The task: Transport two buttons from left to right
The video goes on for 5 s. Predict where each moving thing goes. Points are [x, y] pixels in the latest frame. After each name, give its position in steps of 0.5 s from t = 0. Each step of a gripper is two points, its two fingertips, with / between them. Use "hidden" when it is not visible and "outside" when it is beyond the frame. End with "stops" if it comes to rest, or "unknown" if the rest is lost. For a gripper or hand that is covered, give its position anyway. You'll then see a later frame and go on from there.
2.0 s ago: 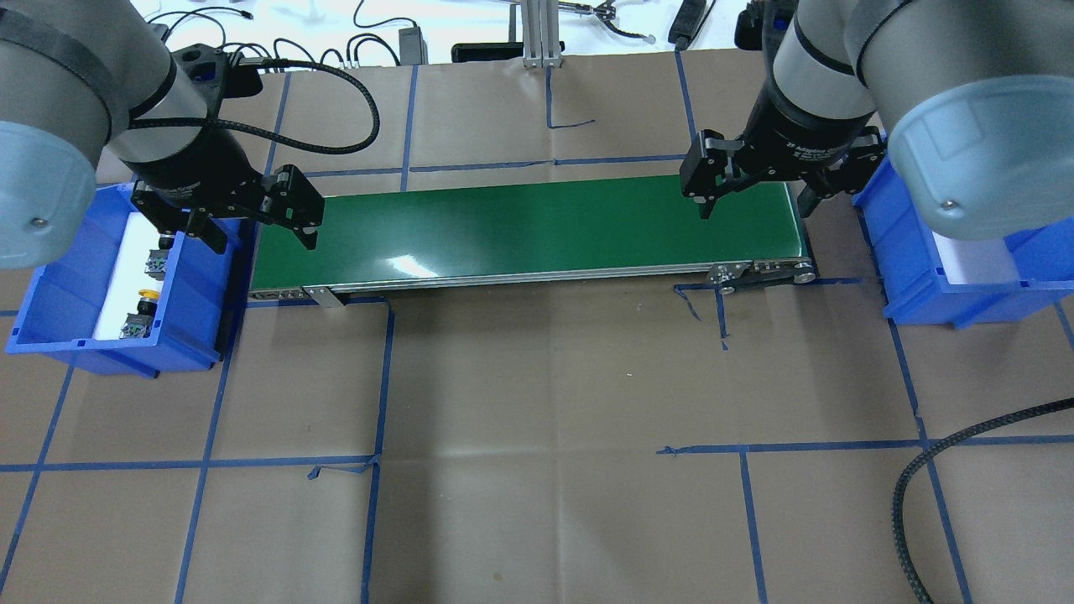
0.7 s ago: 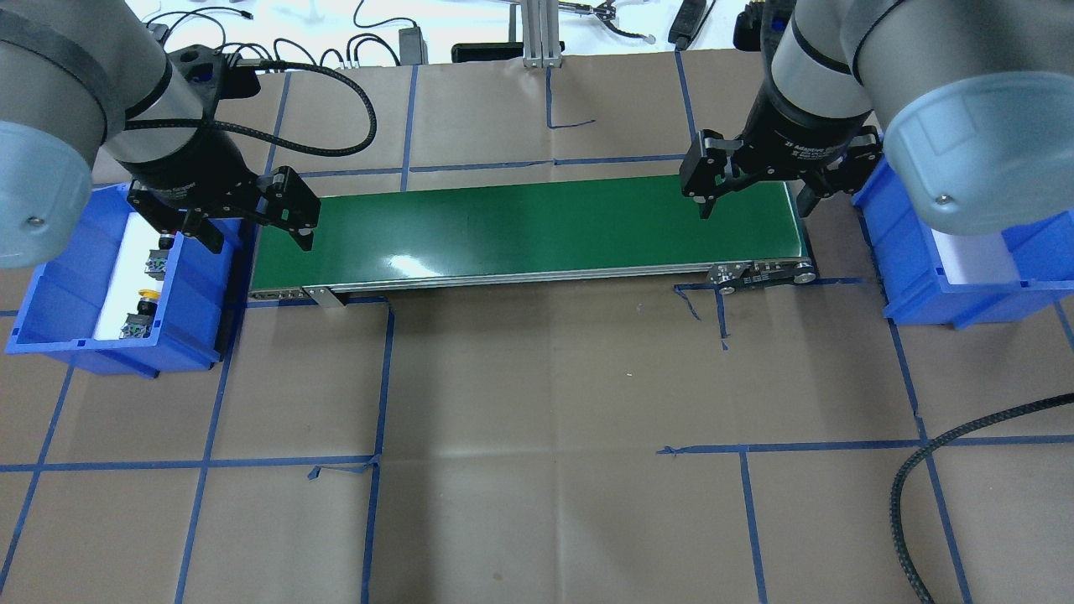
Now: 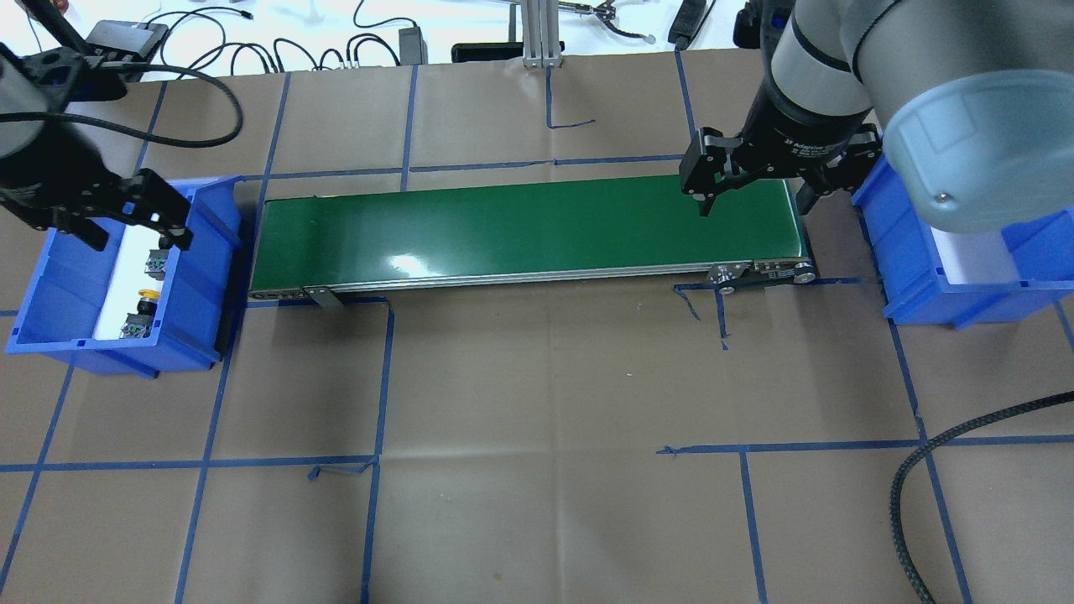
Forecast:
yellow-capped push button: [141, 314] [141, 314] [141, 314] [141, 314] [141, 314] [141, 314] [141, 314] [139, 312] [108, 288] [64, 256] [99, 222]
robot's left gripper: [111, 243]/[189, 242] [16, 267]/[90, 263] [22, 282]/[90, 277] [66, 302]/[129, 299] [99, 317]/[158, 315] [111, 322]/[168, 320] [117, 322]/[169, 320] [130, 319]/[155, 318] [103, 294]/[129, 293] [42, 253]/[71, 252] [33, 220]/[64, 218]
robot's right gripper: [707, 207]/[797, 206] [706, 206]/[796, 205] [705, 205]/[795, 204] [705, 206]/[795, 205] [705, 205]/[795, 204] [705, 200]/[794, 200] [704, 195]/[793, 195] [706, 183]/[796, 183] [711, 170]/[801, 170] stops

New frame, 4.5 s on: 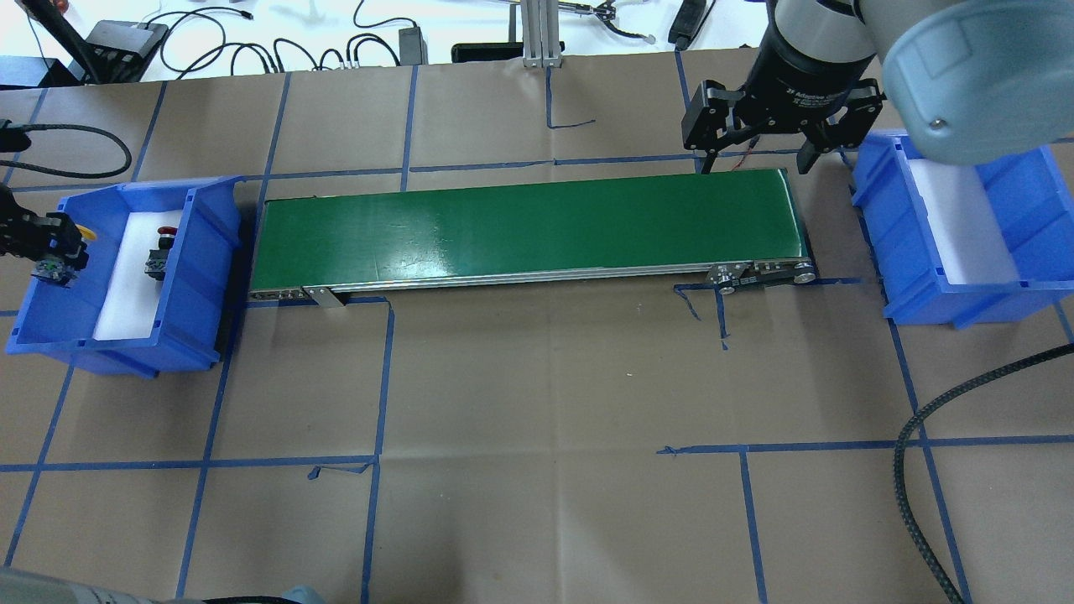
yellow-capped push button: [64, 257] [98, 222] [133, 188] [264, 204] [315, 224] [335, 233] [349, 234] [363, 235] [374, 235] [385, 234] [403, 232]
robot's left gripper: [43, 254]/[72, 253] [32, 221]/[63, 219] [141, 183]/[173, 179] [247, 209]/[276, 203] [305, 229]/[331, 223] [324, 244]/[349, 237] [299, 224]/[355, 210] [256, 191]/[324, 176] [199, 163]/[274, 151] [88, 170]/[162, 162] [20, 207]/[89, 200]

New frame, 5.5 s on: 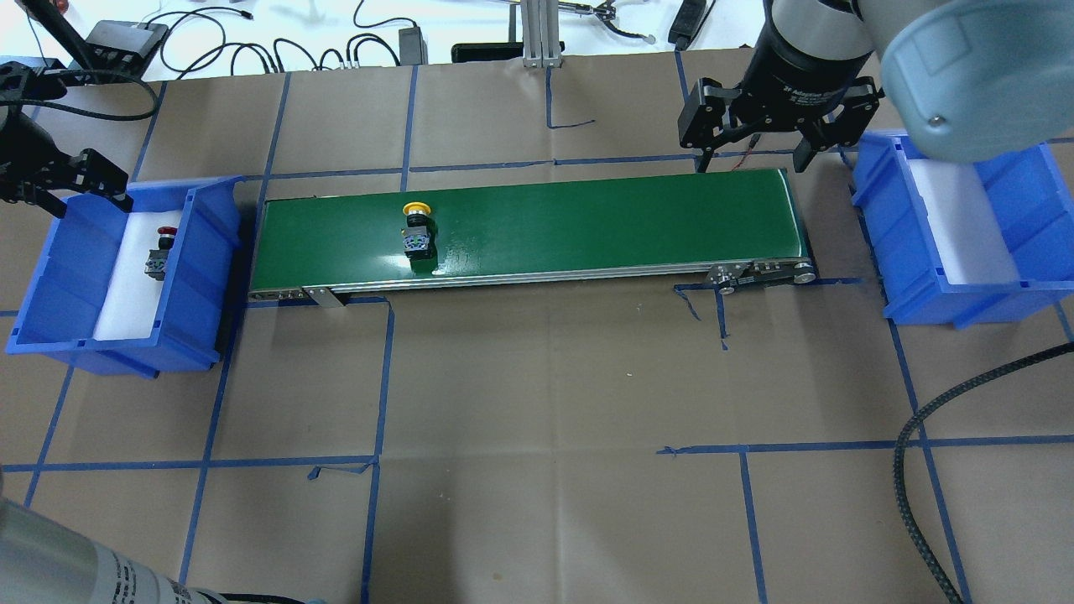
yellow-capped push button: [418, 232] [428, 230] [443, 229] [458, 228] [473, 227] [488, 226] [504, 226] [519, 225] [526, 225] [545, 222] [559, 221]
red-capped push button: [161, 252] [161, 252] [161, 252] [161, 252] [156, 249] [132, 234] [114, 212] [130, 200] [155, 193] [244, 207] [282, 222]
robot's left gripper: [54, 211]/[117, 205] [93, 212]/[152, 208] [125, 227]/[179, 223] [138, 239]/[190, 235] [151, 240]/[177, 238] [133, 226]/[152, 225] [95, 200]/[116, 198] [99, 193]/[121, 191] [177, 178]/[200, 175] [251, 187]/[274, 184] [276, 215]/[297, 211]

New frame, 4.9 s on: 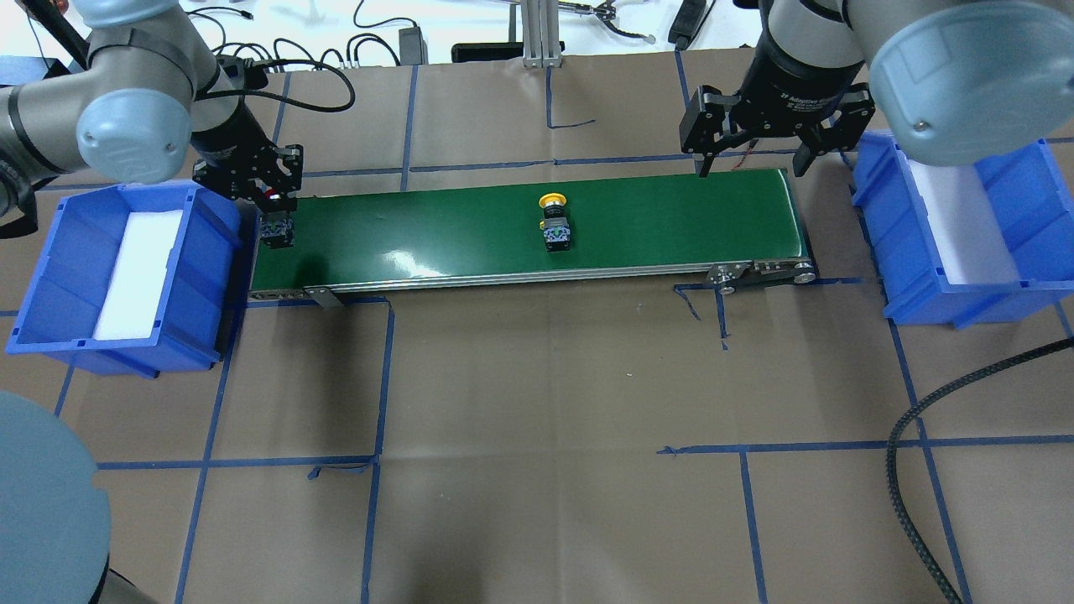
yellow-capped push button: [555, 221] [574, 220] [588, 220] [603, 219] [616, 218] [634, 216] [649, 216] [664, 215] [679, 215] [694, 213] [767, 177]
red-capped push button: [279, 218] [297, 235] [307, 236] [321, 237] [333, 237] [350, 235] [364, 235] [380, 234] [394, 233] [408, 232] [423, 231]
robot's left gripper: [272, 211]/[294, 207] [287, 226]/[308, 223] [275, 222]/[315, 217] [243, 200]/[305, 192] [217, 196]/[288, 186] [240, 206]/[318, 198] [235, 205]/[314, 198] stops
robot's right gripper: [706, 168]/[793, 168] [703, 165]/[790, 165] [702, 164]/[789, 164] [703, 165]/[790, 165] [692, 176]/[773, 176] [675, 165]/[747, 166] [664, 169]/[729, 171] [664, 185]/[727, 187] [663, 213]/[725, 216] [671, 222]/[723, 224] [709, 203]/[737, 204]

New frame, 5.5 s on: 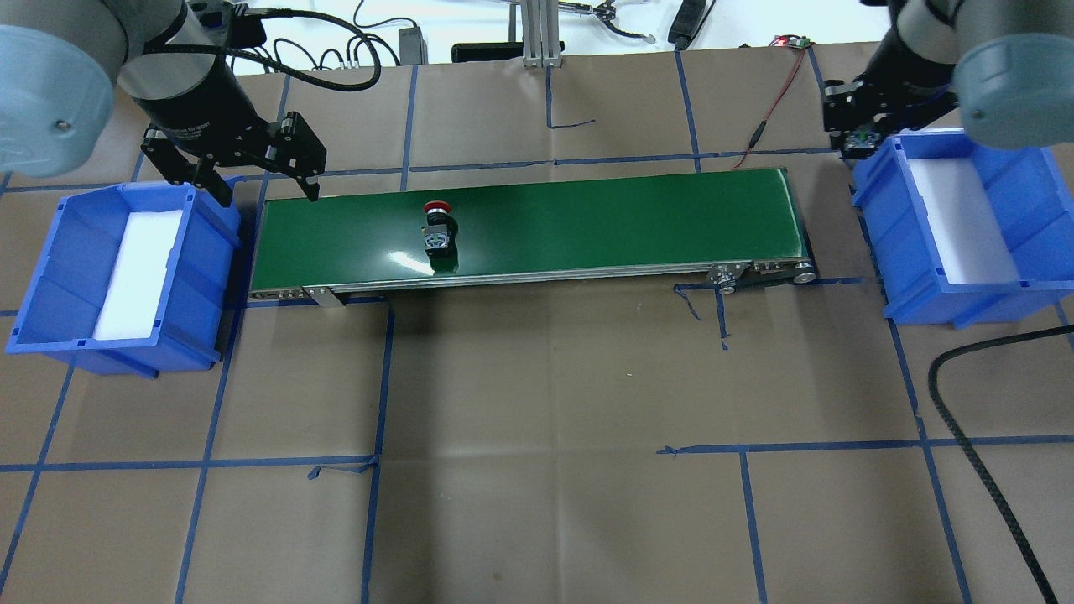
yellow-capped push button: [856, 131] [956, 130] [995, 149] [983, 202] [970, 228] [957, 255] stops
red-capped push button: [438, 230] [452, 229] [462, 228] [478, 228] [492, 226] [506, 225] [524, 223] [538, 223] [552, 222] [565, 220] [578, 220]
robot's right gripper: [826, 142]/[859, 143] [973, 126]/[1008, 120] [984, 176]/[1013, 173] [963, 231]/[990, 229] [945, 263]/[972, 261] [939, 271]/[973, 268] [939, 256]/[1001, 251] [977, 211]/[1044, 206] [1010, 158]/outside [920, 129]/[1004, 130] [821, 124]/[906, 128]

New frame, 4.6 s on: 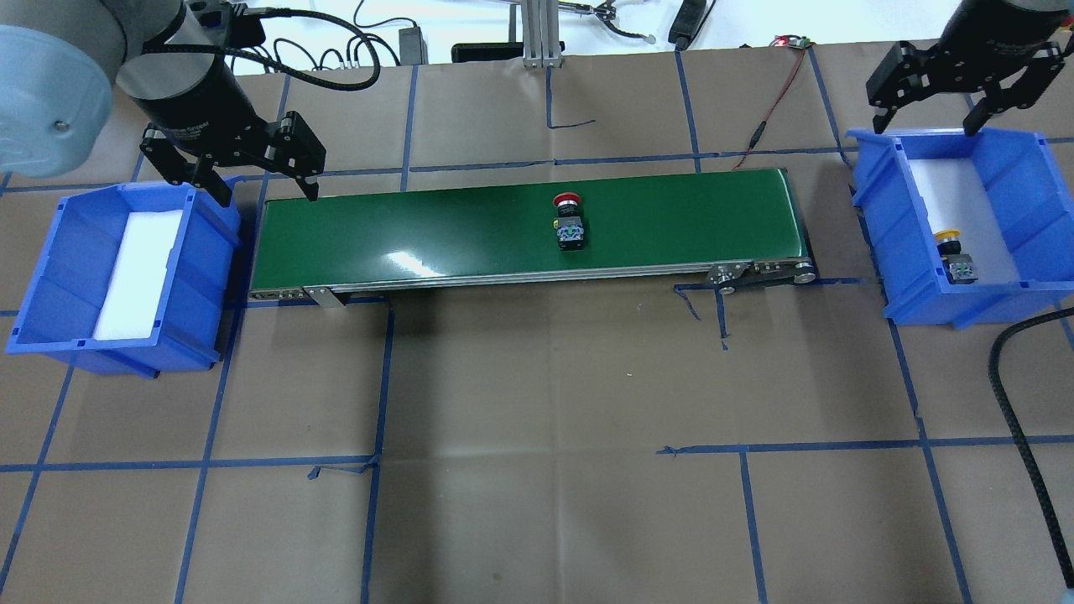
red-capped push button: [569, 220] [581, 220] [594, 219] [609, 218] [622, 217] [636, 216] [649, 216] [663, 215] [672, 215] [688, 213] [699, 213]
robot's right gripper: [891, 126]/[975, 128] [802, 126]/[886, 130] [771, 147]/[853, 153] [757, 161]/[833, 168] [737, 168]/[807, 176] [733, 172]/[802, 180] [732, 174]/[800, 182] [720, 181]/[787, 189] [690, 199]/[753, 208] [675, 209]/[736, 217] [674, 219]/[732, 225]

